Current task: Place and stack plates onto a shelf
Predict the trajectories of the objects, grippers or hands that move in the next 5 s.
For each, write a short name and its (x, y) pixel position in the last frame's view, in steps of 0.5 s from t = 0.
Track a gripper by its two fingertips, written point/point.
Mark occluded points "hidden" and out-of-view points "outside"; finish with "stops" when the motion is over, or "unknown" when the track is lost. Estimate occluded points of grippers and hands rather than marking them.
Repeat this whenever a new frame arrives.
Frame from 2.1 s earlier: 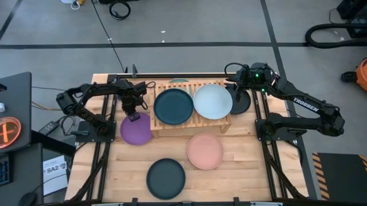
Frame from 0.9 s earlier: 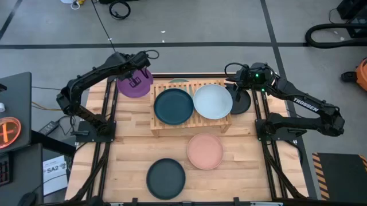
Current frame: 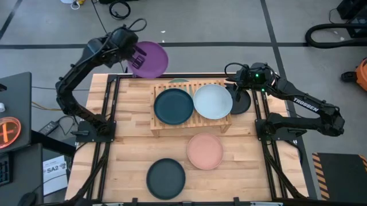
purple plate: (148, 60) (158, 61) (163, 53) (163, 53) (163, 53) (163, 53) (166, 54) (168, 54) (170, 54) (174, 51) (183, 45)
robot's left gripper: (131, 49)/(131, 49) (140, 50)/(140, 50) (143, 44)/(143, 44) (143, 44)/(143, 44) (143, 44)/(143, 44) (143, 44)/(143, 44) (147, 46)/(147, 46) (148, 47)/(148, 47) (147, 47)/(149, 48) (147, 46)/(151, 50) (148, 48)/(152, 51)
robot's right gripper: (224, 84)/(225, 80) (220, 76)/(222, 73) (210, 56)/(211, 53) (197, 59)/(200, 53) (185, 57)/(189, 49) (181, 54)/(188, 47) (182, 54)/(188, 48) (184, 51)/(186, 50) (187, 49)/(187, 49) (190, 43)/(190, 43) (197, 35)/(198, 35)

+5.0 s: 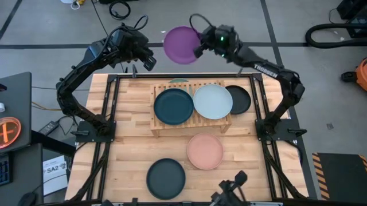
purple plate: (183, 45) (201, 66) (212, 91) (213, 100) (212, 102) stops
robot's left gripper: (148, 48)/(152, 51) (148, 48)/(152, 51) (148, 48)/(152, 51) (148, 48)/(152, 52) (148, 48)/(152, 52) (148, 48)/(152, 52) (147, 48)/(151, 52) (148, 68)/(150, 72) (150, 86)/(151, 90) stops
robot's right gripper: (197, 35)/(198, 35) (210, 53)/(210, 52) (215, 75)/(215, 75) (214, 84)/(214, 83) (212, 86)/(212, 86) (212, 86)/(212, 85) (214, 85)/(215, 81) (222, 75)/(223, 71) (235, 68)/(238, 65) (237, 76)/(240, 73) (236, 82)/(238, 79)

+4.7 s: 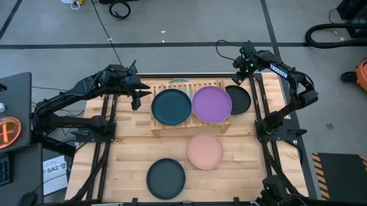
black plate: (235, 100) (235, 100) (235, 100) (235, 100) (235, 99) (236, 97) (235, 93) (235, 88) (234, 80) (226, 61) (216, 45)
robot's left gripper: (151, 88)/(152, 92) (151, 88)/(152, 92) (151, 88)/(152, 92) (151, 88)/(152, 92) (151, 88)/(152, 92) (151, 88)/(152, 92) (151, 88)/(152, 92) (151, 88)/(152, 92) (151, 88)/(152, 92) (151, 88)/(152, 92) (150, 78)/(152, 83)
robot's right gripper: (236, 78)/(239, 75) (235, 85)/(237, 82) (235, 84)/(237, 81) (236, 87)/(238, 84) (236, 89)/(238, 86) (237, 89)/(238, 87) (237, 88)/(238, 88) (241, 83)/(241, 83) (244, 69)/(244, 69) (245, 51)/(245, 51) (230, 35)/(230, 35)

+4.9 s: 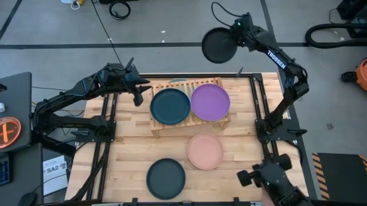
black plate: (220, 45) (199, 43) (179, 42) (171, 49) (169, 51) (167, 54) (164, 54) (164, 55) (166, 57) (168, 58) (168, 72)
robot's left gripper: (150, 82)/(152, 86) (149, 64)/(151, 68) (149, 61)/(152, 64) (150, 57)/(154, 60) (147, 54)/(151, 57) (146, 52)/(150, 55) (146, 52)/(147, 52) (147, 51)/(147, 52) (147, 51)/(147, 52) (148, 51)/(148, 52) (149, 55)/(150, 55)
robot's right gripper: (234, 38)/(234, 38) (212, 29)/(212, 29) (197, 34)/(197, 34) (190, 39)/(190, 39) (188, 41)/(188, 41) (185, 45)/(186, 45) (185, 46)/(185, 46) (183, 48)/(184, 46) (182, 48)/(187, 44) (190, 49)/(197, 42) (218, 49)/(225, 42)

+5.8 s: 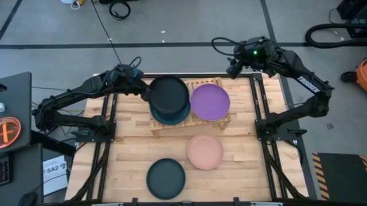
black plate: (169, 96) (167, 98) (165, 100) (167, 103) (169, 106) (170, 106) (170, 106) (170, 106) (170, 106) (170, 107) (171, 109)
robot's left gripper: (154, 87)/(154, 88) (151, 92)/(152, 93) (151, 93)/(151, 93) (150, 93)/(152, 93) (149, 92)/(152, 94) (152, 79)/(155, 81) (159, 65)/(161, 66) (156, 64)/(158, 64) (158, 76)/(161, 76) (162, 82)/(165, 83) (162, 84)/(165, 85)
robot's right gripper: (227, 59)/(233, 52) (223, 59)/(229, 52) (223, 58)/(229, 51) (223, 58)/(229, 51) (223, 58)/(229, 51) (215, 65)/(219, 58) (211, 69)/(215, 61) (205, 81)/(208, 73) (195, 96)/(196, 88) (189, 108)/(189, 99) (189, 111)/(189, 103)

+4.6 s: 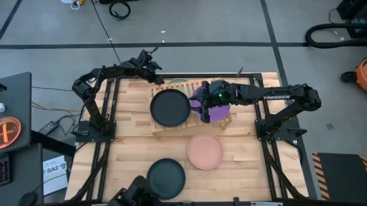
black plate: (170, 108) (171, 110) (171, 112) (171, 114) stops
mint green plate: (179, 92) (179, 92) (179, 92) (179, 92) (179, 92) (179, 92) (177, 96) (174, 86) (170, 66) (167, 46) (161, 46)
robot's left gripper: (162, 83)/(165, 83) (162, 85)/(165, 86) (163, 88)/(165, 90) (164, 89)/(166, 91) (163, 89)/(165, 91) (165, 94)/(167, 96) (165, 93)/(166, 93) (163, 81)/(164, 81) (159, 53)/(159, 53) (150, 34)/(150, 34) (143, 40)/(143, 40)
robot's right gripper: (189, 109)/(189, 101) (189, 111)/(189, 103) (189, 111)/(189, 103) (189, 111)/(189, 103) (189, 111)/(189, 103) (189, 111)/(189, 103) (189, 111)/(189, 103) (190, 122)/(188, 114) (192, 138)/(189, 129) (181, 157)/(179, 147) (173, 162)/(172, 153)

